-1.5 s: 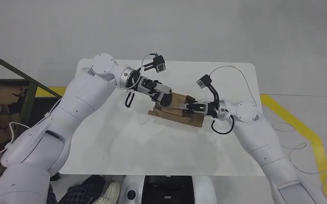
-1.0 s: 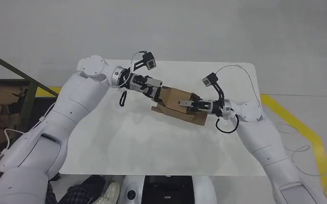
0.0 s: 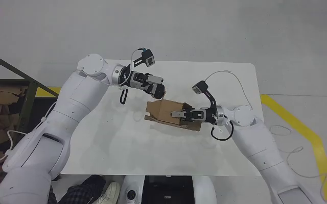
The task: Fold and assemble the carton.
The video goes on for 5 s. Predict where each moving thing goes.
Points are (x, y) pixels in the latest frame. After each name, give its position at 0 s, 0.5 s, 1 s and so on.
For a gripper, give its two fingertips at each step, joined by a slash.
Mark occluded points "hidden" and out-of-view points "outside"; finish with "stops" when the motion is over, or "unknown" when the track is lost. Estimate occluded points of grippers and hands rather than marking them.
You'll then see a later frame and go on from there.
brown cardboard carton: (172, 114) (175, 110) (178, 105) (181, 99) (183, 96) (182, 98) (181, 100) (182, 98) (184, 95) (184, 92) (183, 91)
robot's left gripper: (164, 93)/(162, 81) (166, 95)/(165, 83) (164, 92)/(163, 79) (164, 97)/(163, 84) (167, 102)/(167, 90) (168, 101)/(168, 88) (167, 97)/(167, 83) (158, 91)/(158, 77) (157, 91)/(158, 77) (163, 99)/(163, 84) (164, 97)/(160, 78)
robot's right gripper: (171, 114)/(171, 114) (169, 115)/(169, 115) (175, 106)/(175, 106) (181, 97)/(181, 97) (182, 92)/(182, 92) (181, 94)/(181, 94) (180, 95)/(180, 95) (183, 94)/(183, 94) (184, 92)/(184, 92) (184, 88)/(184, 88) (184, 87)/(184, 87)

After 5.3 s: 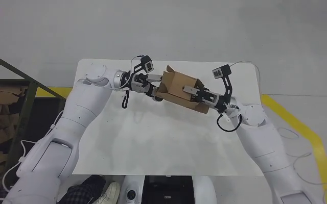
brown cardboard carton: (183, 91) (181, 93) (180, 94) (184, 89) (184, 88) (182, 90) (181, 91) (179, 91) (178, 94) (171, 103) (172, 100)
robot's left gripper: (165, 96)/(161, 77) (166, 93)/(162, 75) (167, 95)/(164, 77) (164, 93)/(160, 74) (164, 94)/(158, 74) (164, 91)/(157, 72) (165, 88)/(158, 68) (168, 89)/(162, 68) (161, 83)/(152, 62) (156, 71)/(143, 50) (161, 78)/(150, 57)
robot's right gripper: (183, 88)/(183, 88) (179, 92)/(179, 92) (178, 94)/(178, 94) (183, 89)/(183, 89) (189, 83)/(189, 83) (186, 85)/(186, 85) (179, 90)/(179, 91) (179, 91)/(179, 91) (181, 91)/(181, 91) (172, 104)/(172, 104) (173, 101)/(172, 101)

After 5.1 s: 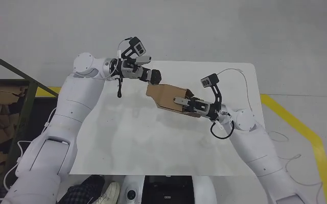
brown cardboard carton: (173, 99) (174, 97) (175, 96) (177, 94) (178, 94) (178, 94) (179, 95) (180, 94) stops
robot's left gripper: (161, 79)/(150, 58) (163, 83)/(152, 62) (166, 87)/(156, 66) (162, 85)/(157, 68) (158, 89)/(161, 77) (155, 89)/(162, 80) (157, 91)/(164, 81) (157, 90)/(164, 80) (161, 92)/(166, 82) stops
robot's right gripper: (174, 99)/(174, 99) (175, 97)/(175, 97) (176, 95)/(176, 95) (178, 94)/(178, 94) (179, 93)/(179, 93) (180, 93)/(180, 93) stops

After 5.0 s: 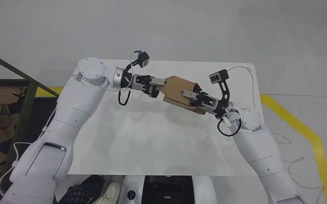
brown cardboard carton: (181, 93) (183, 94) (184, 94) (182, 94) (182, 94) (185, 93) (186, 93) (187, 93) (187, 94) (187, 97) (186, 100)
robot's left gripper: (159, 92)/(165, 82) (160, 96)/(168, 87) (161, 98)/(168, 88) (162, 98)/(170, 89) (163, 96)/(171, 88) (157, 87)/(161, 77) (158, 79)/(161, 80) (158, 77)/(162, 83) (154, 70)/(158, 85) (154, 67)/(159, 91) (159, 70)/(164, 93)
robot's right gripper: (182, 92)/(182, 92) (183, 92)/(182, 92) (183, 92)/(183, 92) (182, 92)/(181, 92) (181, 92)/(181, 92) (183, 90)/(183, 90) (187, 91)/(187, 91) (188, 89)/(188, 89) (187, 90)/(187, 90) (186, 93)/(186, 93) (184, 95)/(183, 96)

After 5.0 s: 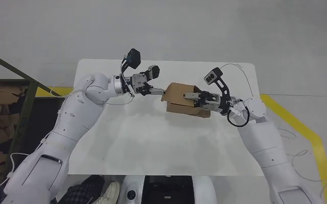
robot's left gripper: (159, 70)/(164, 94) (163, 73)/(167, 97) (167, 74)/(171, 98) (169, 73)/(172, 97) (166, 71)/(171, 95) (160, 69)/(164, 93) (161, 70)/(165, 101) (168, 78)/(168, 113) (175, 81)/(173, 115) (175, 82)/(172, 116) (176, 84)/(173, 117)

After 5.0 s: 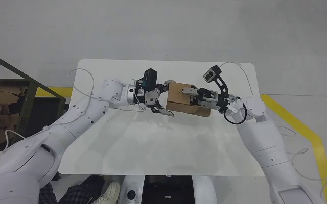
brown cardboard carton: (186, 99) (187, 103) (187, 105) (189, 105) (192, 103) (193, 102) (192, 102) (192, 102) (188, 99) (180, 92) (172, 85)
robot's left gripper: (176, 84)/(173, 117) (179, 85)/(175, 119) (180, 86)/(176, 120) (180, 86)/(176, 120) (175, 83)/(173, 116) (172, 83)/(170, 115) (179, 89)/(176, 121) (182, 95)/(180, 115) (178, 92)/(178, 111) (166, 84)/(167, 102) (159, 78)/(162, 97)
robot's right gripper: (183, 90)/(180, 94) (180, 92)/(176, 97) (177, 93)/(173, 98) (179, 92)/(175, 97) (180, 94)/(180, 94) (180, 94)/(180, 95) (177, 95)/(177, 95) (176, 96)/(176, 96) (183, 89)/(176, 99) (202, 81)/(190, 95) (197, 91)/(190, 98)

